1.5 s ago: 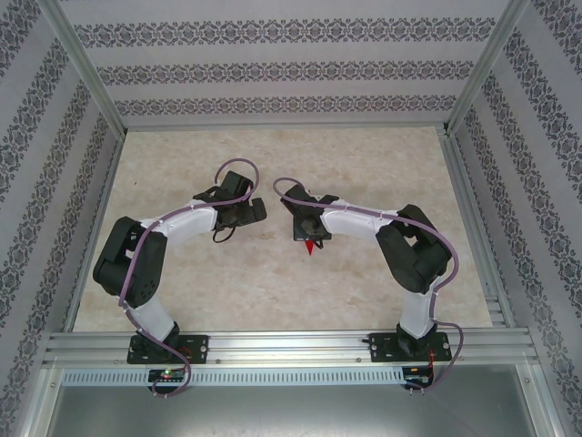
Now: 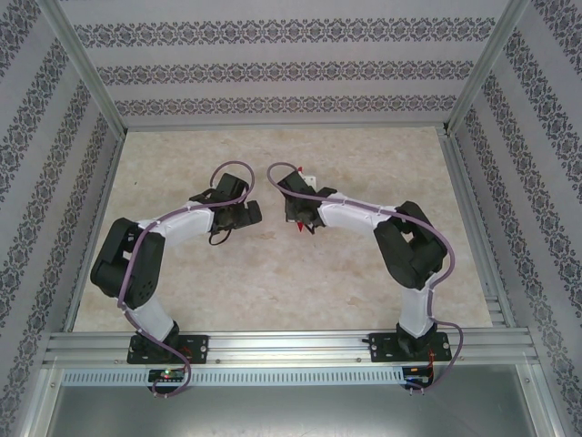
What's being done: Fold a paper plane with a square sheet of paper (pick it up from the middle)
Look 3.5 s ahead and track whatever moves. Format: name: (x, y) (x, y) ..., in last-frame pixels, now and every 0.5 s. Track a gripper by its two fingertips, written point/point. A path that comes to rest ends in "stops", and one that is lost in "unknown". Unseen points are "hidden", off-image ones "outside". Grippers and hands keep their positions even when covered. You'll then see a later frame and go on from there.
robot's left gripper: (224, 225)/(253, 216) (221, 225)/(250, 215) (206, 211)/(236, 200) (158, 212)/(190, 201) (154, 216)/(186, 209) (171, 203)/(202, 202) stops
robot's right gripper: (299, 210)/(301, 210) (295, 206)/(298, 206) (293, 177)/(317, 180) (384, 188)/(416, 198) (405, 194)/(438, 204) (391, 192)/(423, 198) stops

